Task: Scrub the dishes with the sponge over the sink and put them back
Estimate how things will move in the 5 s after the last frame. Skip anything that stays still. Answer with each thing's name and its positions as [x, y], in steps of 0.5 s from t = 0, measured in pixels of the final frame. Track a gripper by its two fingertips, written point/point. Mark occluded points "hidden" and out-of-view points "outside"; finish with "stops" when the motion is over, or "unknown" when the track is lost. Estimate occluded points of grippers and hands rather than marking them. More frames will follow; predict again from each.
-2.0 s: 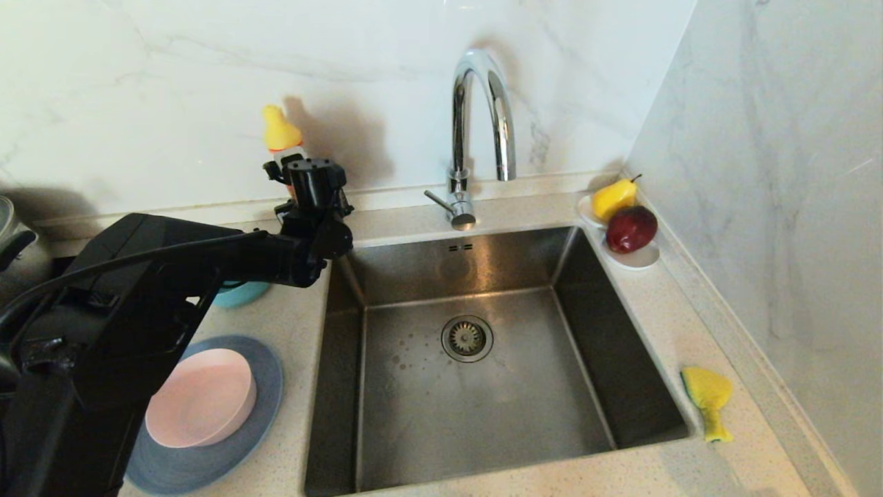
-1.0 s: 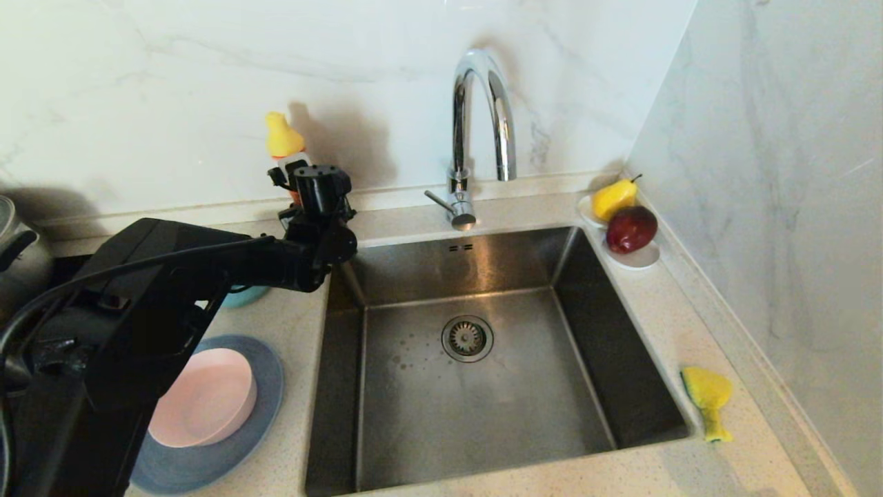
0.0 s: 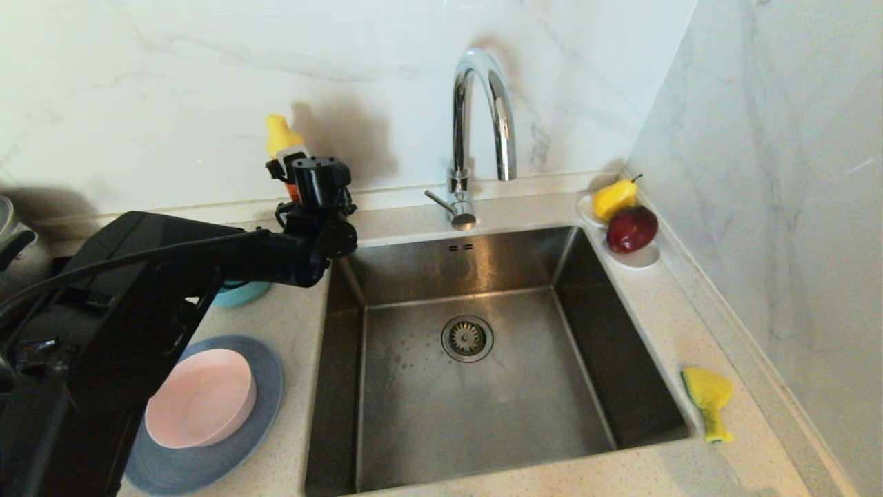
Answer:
robot's left gripper: [281, 206]/[330, 188] [266, 183]/[322, 163] [244, 151]/[308, 127] [216, 107]/[260, 90] [205, 48]/[206, 48] [277, 81]/[278, 81] [348, 126]/[349, 126] [382, 161]/[383, 161] [408, 168]/[408, 168] [423, 172]/[424, 171] [430, 181]/[430, 181]

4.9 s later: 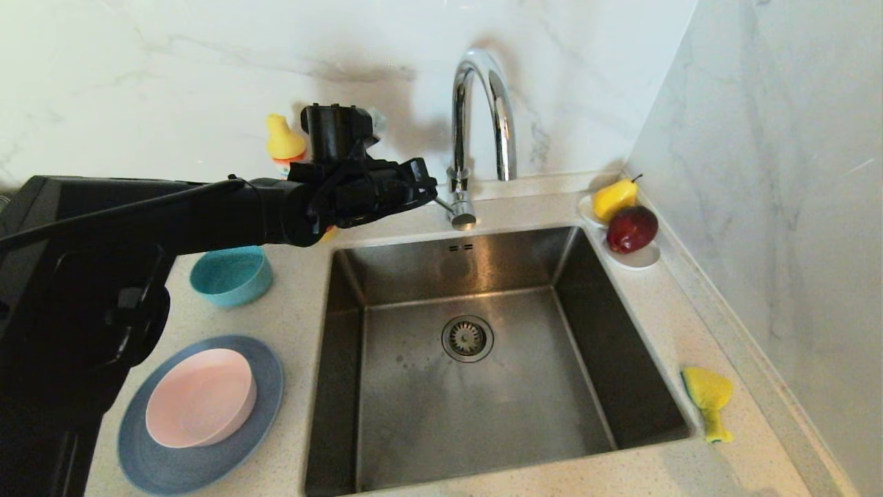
robot's left gripper: [430, 181]/[430, 181] [426, 182]/[426, 182] [425, 183]/[426, 183] [429, 196]/[429, 196] [425, 203]/[425, 203] [387, 161]/[387, 161] [268, 138]/[269, 138] [36, 216]/[38, 216] outside outside outside

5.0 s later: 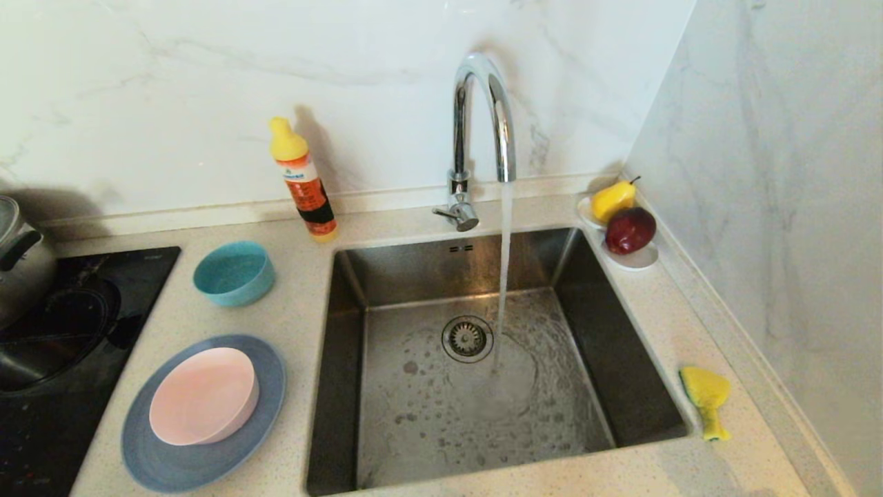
robot's right gripper: outside outside outside outside outside [825, 472]/[827, 471] [774, 462]/[781, 462] [719, 450]/[769, 449] [697, 427]/[762, 429] [687, 411]/[758, 419] [706, 411]/[734, 414]

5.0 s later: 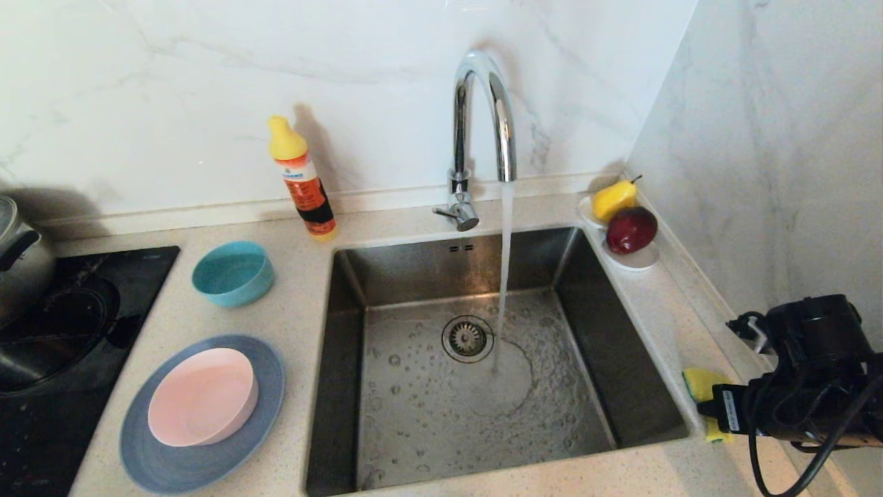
yellow and green sponge: [709, 400] [720, 405] [743, 409] [765, 413] [781, 420] [784, 430] [784, 423] [786, 420] [782, 421] stops
robot's left gripper: outside outside outside outside outside outside outside [28, 345]/[30, 345] [106, 294]/[107, 293] [133, 281]/[171, 264] [148, 291]/[201, 267]
robot's right gripper: [706, 411]/[734, 414] [724, 416]/[726, 416] [745, 418]/[746, 418] [764, 415]/[766, 415] [779, 426]/[781, 427] [782, 437]/[783, 437] [782, 427]/[784, 427] [785, 425]/[786, 425] [781, 428]/[782, 429] stops

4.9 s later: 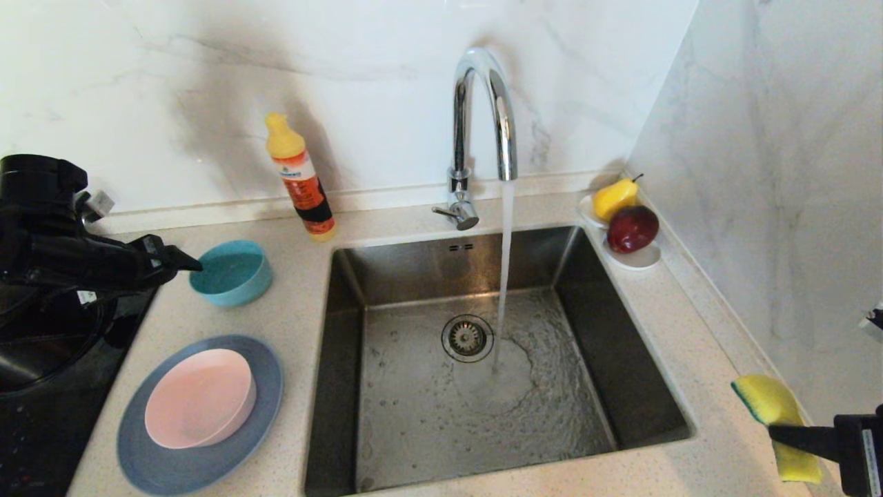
yellow and green sponge: [778, 427] [779, 426] [779, 426] [780, 425] [780, 420] [780, 418] [780, 424] [791, 426] [796, 423] [793, 417] [792, 414]
teal bowl: [232, 273] [232, 273] [232, 273] [230, 274] [211, 281] [173, 269] [87, 177] [80, 107] [266, 227] [399, 306] [456, 324]
robot's left gripper: [145, 290]/[196, 266] [165, 288]/[220, 261] [167, 301]/[226, 274] [170, 301]/[208, 285] [181, 304]/[183, 304] [142, 287]/[144, 287] [50, 202]/[53, 200] [48, 135]/[50, 133] [248, 240]/[250, 239] [370, 310]/[372, 309] [421, 320]/[423, 320]
robot's right gripper: [776, 431]/[778, 432] [776, 432]/[778, 432] [776, 431]/[778, 431] [777, 430]/[778, 431] [777, 425]/[778, 425] [776, 423]/[778, 423] [776, 429]/[778, 429] [789, 431]/[790, 431] [793, 425]/[795, 425] stops

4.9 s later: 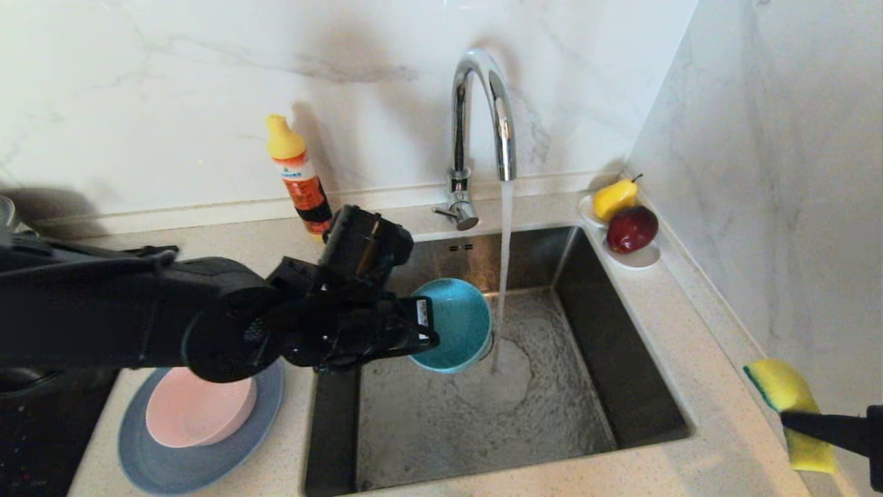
yellow and green sponge: [792, 413] [792, 417] [787, 418] [786, 420] [785, 421] [785, 421] [785, 421] [780, 427] [775, 436] [763, 436] [757, 435]
teal bowl: [447, 326] [479, 319] [492, 321] [504, 322] [505, 307] [507, 303] [509, 300] [459, 293] [429, 262] [414, 219] [393, 174]
robot's left gripper: [411, 323]/[413, 322] [444, 316]/[446, 316] [457, 320]/[459, 320] [468, 320]/[470, 320] [465, 307]/[467, 306] [472, 301]/[474, 300] [471, 301]/[472, 300] [420, 297]/[422, 296] [395, 257]/[397, 257] [376, 200]/[378, 200] [356, 157]/[358, 156]
robot's right gripper: [788, 419]/[790, 419] [788, 422]/[790, 422] [783, 423]/[785, 423] [783, 424]/[785, 424] [782, 426]/[783, 426] [781, 426]/[782, 426] [782, 425]/[783, 425] [777, 432]/[778, 432] [771, 437]/[772, 437] [756, 435]/[757, 435] [752, 440]/[754, 440]

